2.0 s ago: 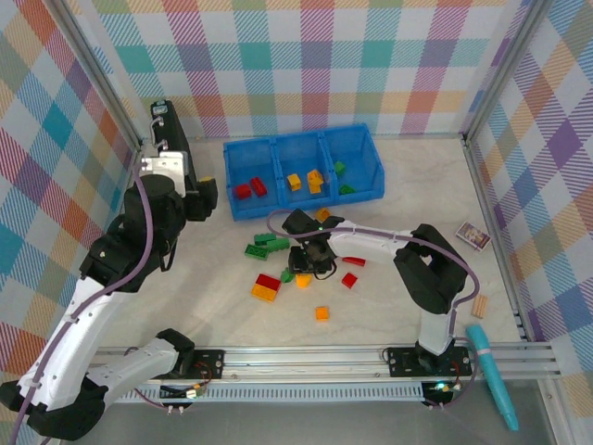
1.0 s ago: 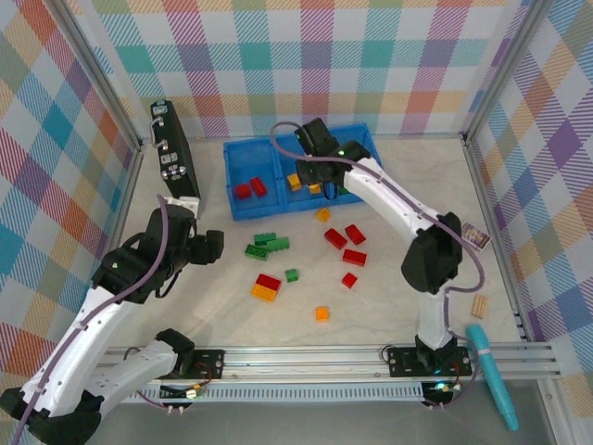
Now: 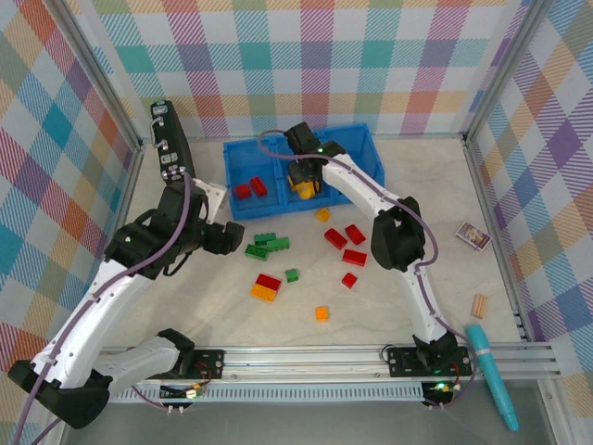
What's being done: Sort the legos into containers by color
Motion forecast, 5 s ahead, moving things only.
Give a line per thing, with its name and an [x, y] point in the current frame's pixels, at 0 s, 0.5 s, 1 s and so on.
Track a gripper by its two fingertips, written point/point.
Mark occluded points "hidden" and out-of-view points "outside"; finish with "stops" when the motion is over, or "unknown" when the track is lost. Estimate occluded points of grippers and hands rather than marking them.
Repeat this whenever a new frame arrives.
small green brick: [291, 275] [291, 275] [291, 275] [291, 275] [291, 275] hidden hidden hidden [358, 177] [361, 183] [362, 185]
robot's left gripper: [206, 218]/[236, 229] [200, 216]/[232, 227] [197, 213]/[234, 226] [199, 207]/[237, 219] [195, 209]/[233, 219] [185, 212]/[225, 222] [179, 214]/[219, 224] [182, 214]/[222, 225] [184, 214]/[223, 225] [178, 214]/[218, 225] [160, 223]/[203, 233]
robot's right gripper: [298, 174]/[314, 168] [299, 199]/[321, 193] [293, 258]/[318, 251] [283, 271]/[308, 264] [288, 278]/[306, 272] [296, 277]/[305, 273] [321, 229]/[331, 227] [345, 165]/[355, 164] [342, 161]/[356, 159] [332, 167]/[351, 154] [285, 228]/[285, 201]

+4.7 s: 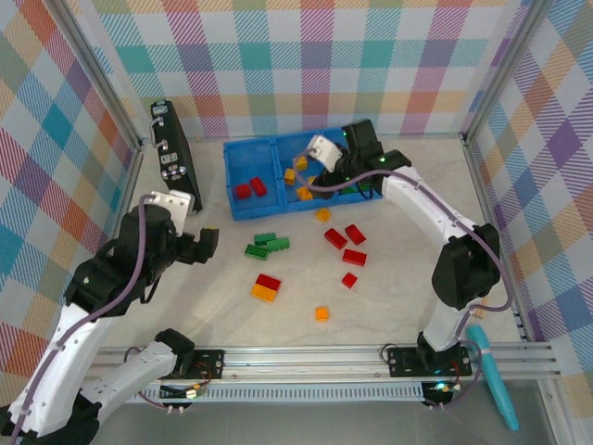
long green brick: [278, 244] [278, 244] [277, 244] [282, 244] [302, 228] [346, 172] hidden hidden [355, 164] stops
robot's left gripper: [168, 218]/[209, 228] [154, 224]/[198, 234] [150, 229]/[194, 238] [153, 227]/[196, 236] [151, 226]/[195, 235] [154, 223]/[197, 233] stops
robot's right gripper: [310, 186]/[324, 161] [279, 250]/[276, 226] [282, 258]/[280, 237] [284, 259]/[283, 249] [308, 235]/[309, 226] [352, 168]/[358, 161] [353, 164]/[361, 156] [343, 173]/[356, 154] [281, 233]/[278, 209] [266, 247]/[261, 223] [267, 252]/[263, 232]

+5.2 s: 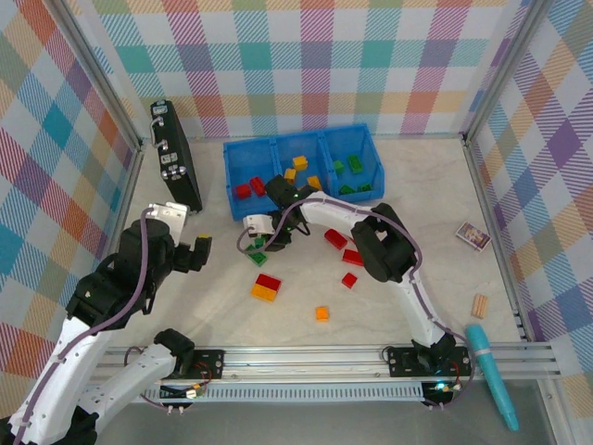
long green brick: [264, 240] [296, 225] [345, 167] hidden hidden hidden [356, 172] stops
robot's left gripper: [159, 225]/[201, 235] [157, 225]/[200, 236] [160, 223]/[202, 232] [160, 221]/[202, 230] [160, 221]/[203, 230] [155, 221]/[198, 229] [148, 222]/[192, 229] stops
robot's right gripper: [266, 248]/[264, 237] [294, 237]/[294, 231] [348, 171]/[352, 165] [355, 169]/[360, 165] [353, 168]/[364, 159] [300, 201]/[315, 188] [265, 247]/[281, 238] [250, 261]/[267, 250] [255, 262]/[264, 256] [309, 242]/[315, 239] [359, 175]/[367, 173]

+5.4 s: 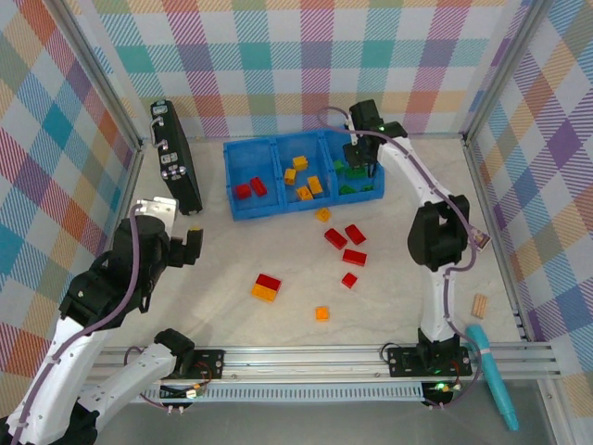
robot's right gripper: [356, 159]/[363, 157] [351, 168]/[358, 165] [349, 172]/[365, 167] [327, 205]/[346, 196] [315, 228]/[335, 220] [313, 218]/[331, 209] [314, 217]/[326, 211] [319, 217]/[327, 213] [309, 163]/[317, 158] [302, 174]/[310, 168] [301, 180]/[316, 171]

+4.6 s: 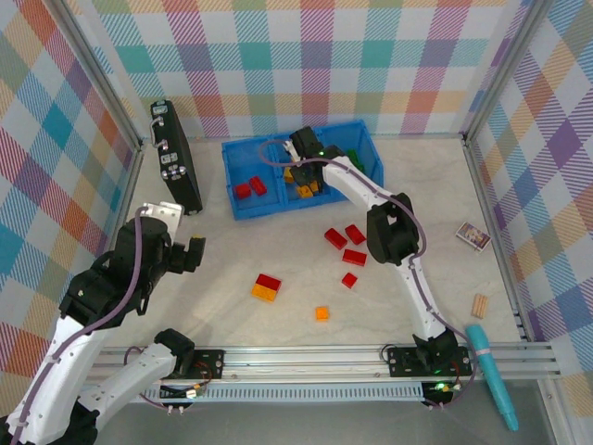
small orange-yellow brick: [322, 313] [322, 313] [322, 313] [322, 313] hidden hidden hidden hidden hidden hidden [306, 190]
robot's left gripper: [151, 227]/[194, 237] [152, 227]/[196, 237] [155, 227]/[198, 238] [156, 233]/[199, 243] [158, 235]/[200, 245] [157, 237]/[199, 246] [157, 238]/[199, 246] [164, 230]/[206, 239] [165, 219]/[208, 228] [169, 217]/[210, 227] [158, 221]/[201, 228]
robot's right gripper: [301, 176]/[311, 169] [304, 181]/[320, 172] [313, 247]/[333, 243] [313, 291]/[335, 290] [312, 311]/[334, 311] [314, 316]/[330, 316] [321, 297]/[330, 296] [300, 193]/[309, 189] [301, 168]/[309, 164] [297, 171]/[310, 167] [298, 179]/[311, 173]

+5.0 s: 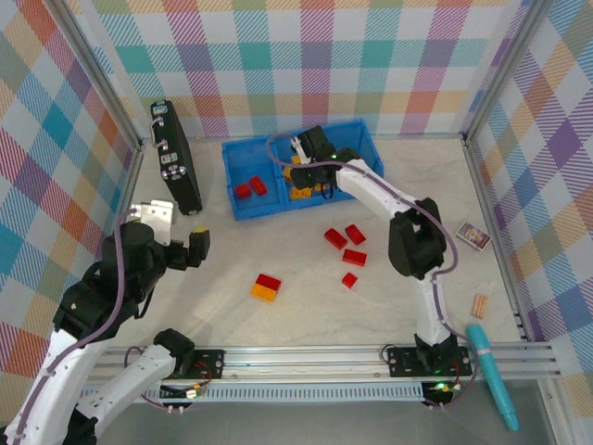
long red brick: [269, 282] [269, 282] [269, 282] hidden hidden hidden hidden [248, 168] [249, 176] hidden hidden
long orange-yellow brick: [264, 292] [264, 292] [264, 292] [257, 290] [251, 289] stops
robot's left gripper: [158, 221]/[201, 228] [155, 228]/[198, 235] [153, 234]/[195, 241] [150, 238]/[192, 244] [150, 238]/[192, 244] [150, 238]/[193, 243] [148, 235]/[191, 240] [155, 239]/[197, 243] [154, 246]/[196, 248] [183, 275]/[218, 266] [198, 294]/[228, 275]
robot's right gripper: [297, 179]/[311, 173] [276, 267]/[288, 255] [283, 287]/[296, 277] [280, 297]/[294, 283] [269, 290]/[282, 275] [271, 284]/[277, 276] [269, 204]/[276, 198] [251, 175]/[257, 168] [252, 184]/[257, 176] stops

